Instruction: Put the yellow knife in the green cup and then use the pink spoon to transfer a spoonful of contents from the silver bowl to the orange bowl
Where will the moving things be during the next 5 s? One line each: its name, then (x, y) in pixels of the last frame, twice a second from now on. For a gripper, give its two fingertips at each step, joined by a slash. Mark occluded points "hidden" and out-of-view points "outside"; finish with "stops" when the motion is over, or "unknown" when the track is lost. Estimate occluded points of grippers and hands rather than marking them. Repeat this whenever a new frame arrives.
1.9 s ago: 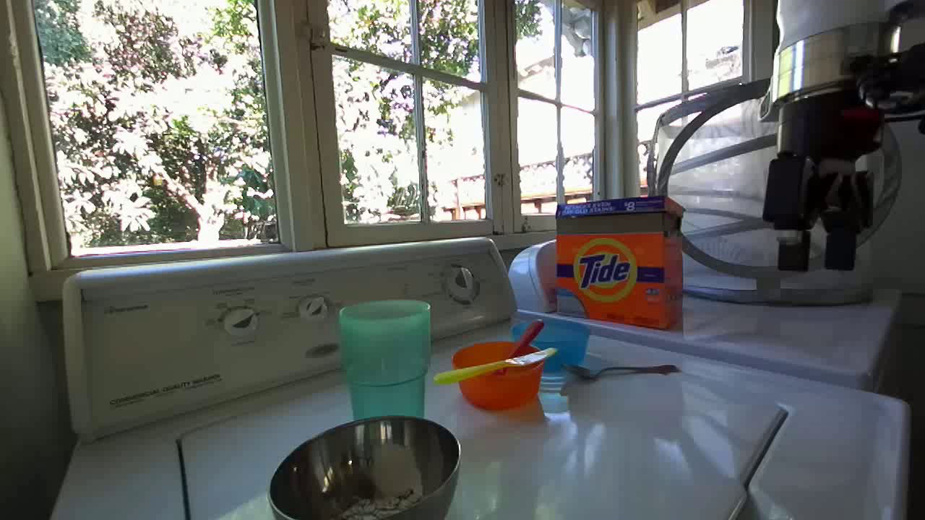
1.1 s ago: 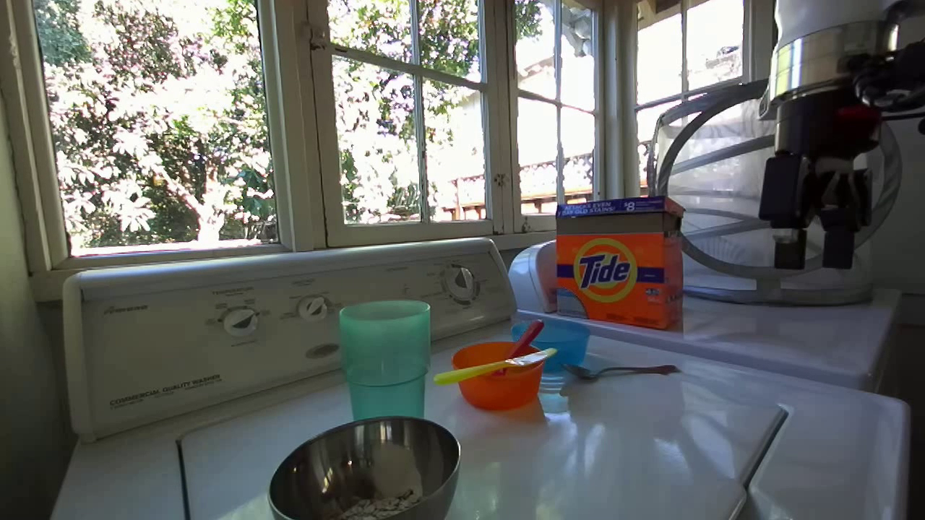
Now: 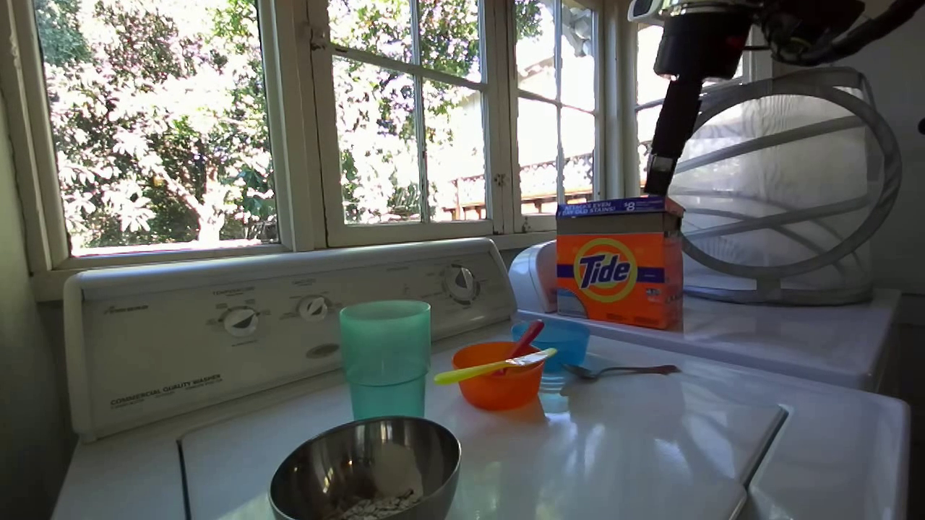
yellow knife: (496, 365) (496, 365) (496, 365) (496, 365) (496, 365) (496, 365) (496, 365) (496, 365) (493, 348) (488, 322) (483, 297)
gripper: (660, 184)/(654, 194) (642, 183)/(648, 195) (572, 190)/(601, 207) (557, 200)/(591, 221) (509, 283)/(550, 316) (469, 326)/(513, 360) (450, 351)/(499, 383) (446, 362)/(488, 392) (455, 379)/(470, 389) (456, 368)/(469, 378) (451, 307)/(463, 315)

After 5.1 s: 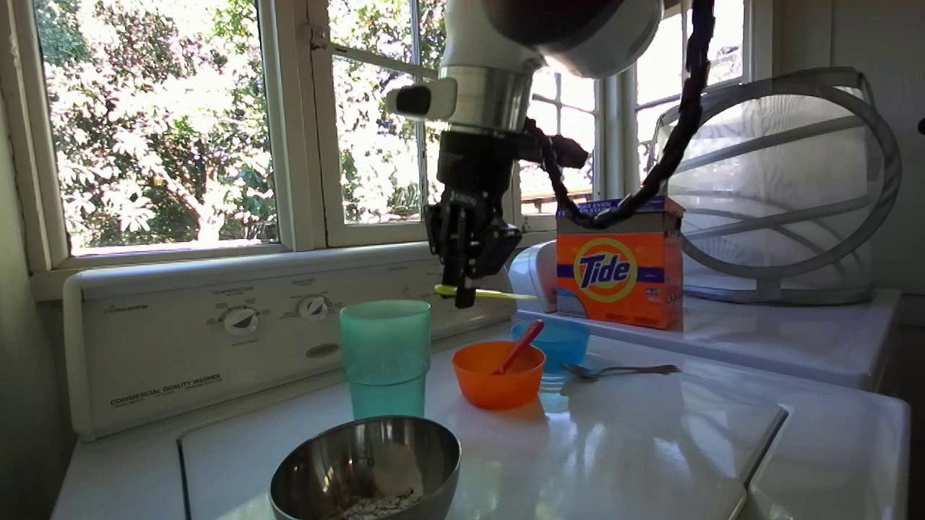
yellow knife: (483, 293) (464, 213) (427, 151) (405, 162) (386, 170) (367, 173) (366, 210) (372, 255) (379, 301) (372, 328) (388, 355)
gripper: (451, 296)/(463, 304) (444, 200)/(455, 205) (378, 86)/(392, 85) (366, 128)/(386, 130) (356, 125)/(375, 127) (304, 114)/(318, 115) (318, 164)/(329, 165) (335, 203)/(346, 201) (342, 260)/(353, 258) (337, 276)/(344, 275) (329, 273)/(346, 268)

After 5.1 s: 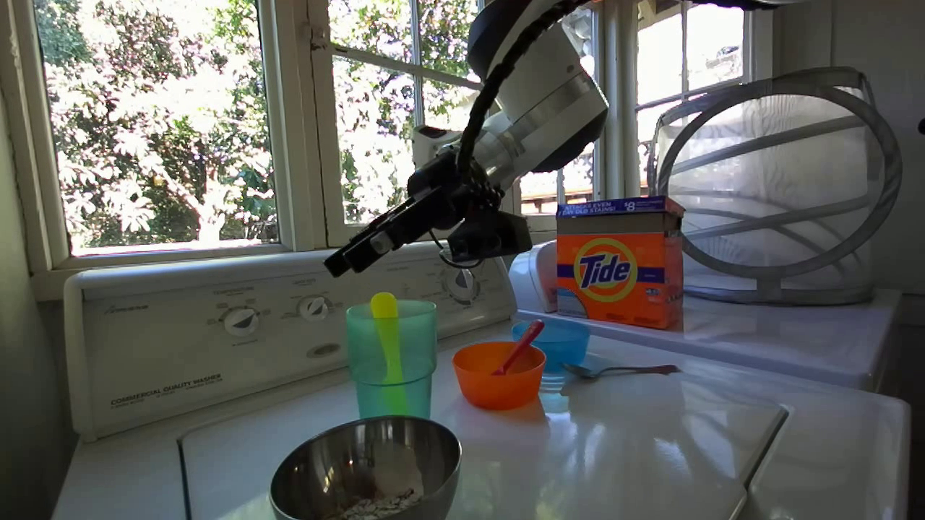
gripper: (330, 270)/(349, 264) (379, 210)/(402, 208) (441, 198)/(472, 207) (459, 200)/(492, 211) (511, 247)/(532, 261) (528, 300)/(558, 320) (523, 308)/(557, 328) (508, 304)/(541, 323) (506, 314)/(538, 329) (522, 327)/(530, 330) (528, 329)/(532, 330)

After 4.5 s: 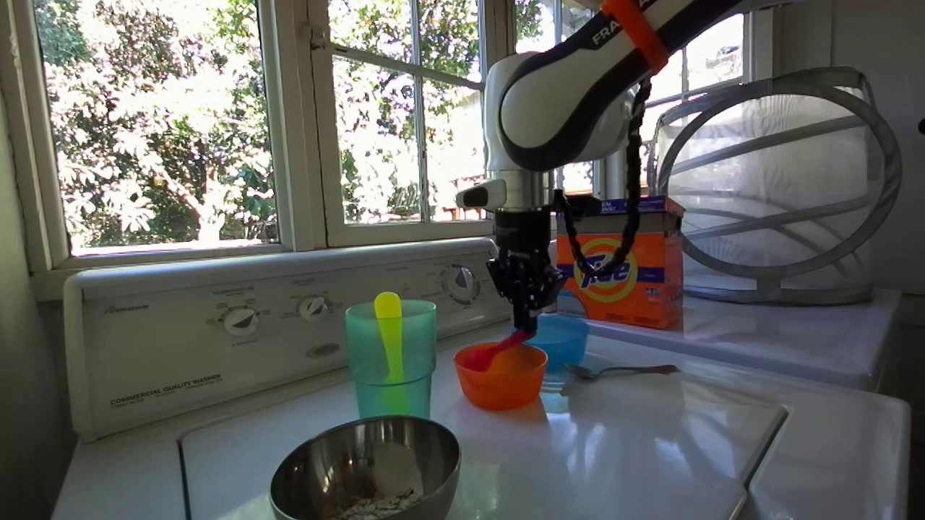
pink spoon: (496, 351) (499, 350) (502, 350) (502, 353) (501, 356) (498, 353) (497, 341) (507, 272) (506, 271) (503, 285) (500, 300)
gripper: (521, 326)/(531, 330) (529, 330)/(531, 330) (515, 312)/(545, 322) (508, 315)/(559, 330) (515, 338)/(553, 350) (521, 340)/(535, 344) (515, 319)/(528, 324) (531, 247)/(543, 252) (542, 222)/(558, 228) (560, 264)/(582, 270) (528, 268)/(550, 274)

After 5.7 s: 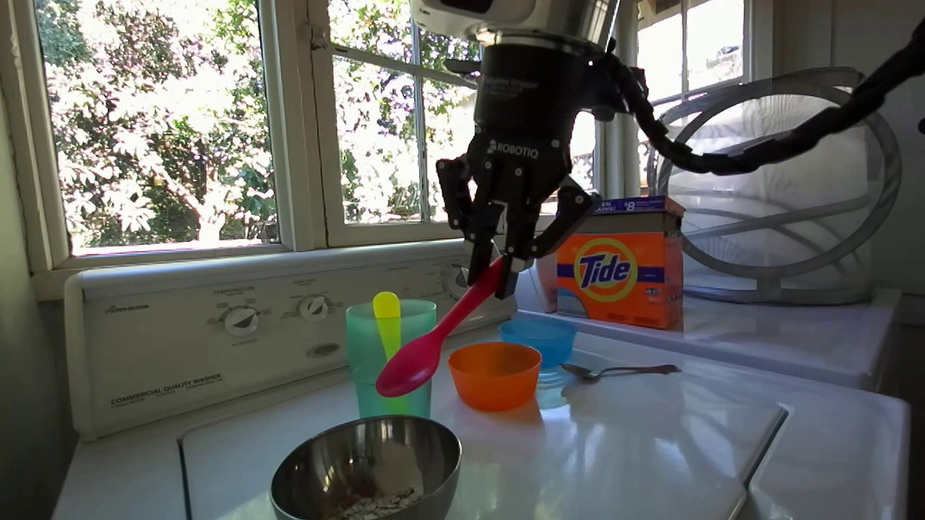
pink spoon: (439, 335) (452, 347) (439, 368) (424, 389) (409, 410) (419, 436) (428, 459) (428, 467) (422, 470) (419, 461) (417, 453)
gripper: (479, 285)/(501, 295) (488, 294)/(509, 304) (464, 323)/(486, 334) (448, 326)/(469, 337) (436, 337)/(459, 347) (424, 366)/(449, 375) (440, 387)/(468, 393) (442, 403)/(469, 412) (449, 404)/(474, 413) (444, 382)/(468, 392) (444, 388)/(468, 398)

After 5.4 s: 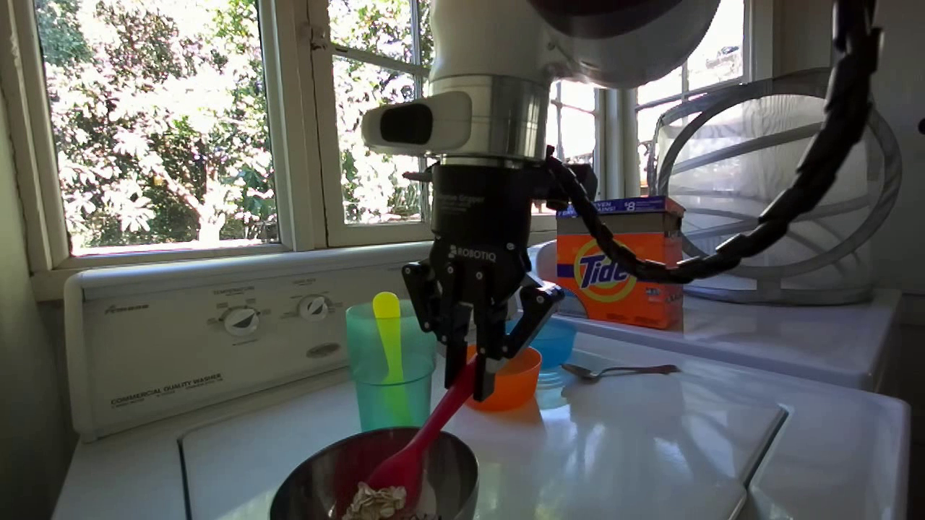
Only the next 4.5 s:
pink spoon: (415, 446) (414, 436) (407, 424) (404, 409) (432, 397) (461, 384) (489, 369) (500, 349) (501, 342) (503, 339)
gripper: (457, 385)/(480, 395) (458, 383)/(481, 392) (449, 381)/(472, 390) (447, 374)/(470, 383) (453, 373)/(476, 382) (492, 366)/(515, 373) (525, 348)/(545, 353) (538, 333)/(553, 338) (536, 333)/(551, 338) (550, 321)/(562, 325)

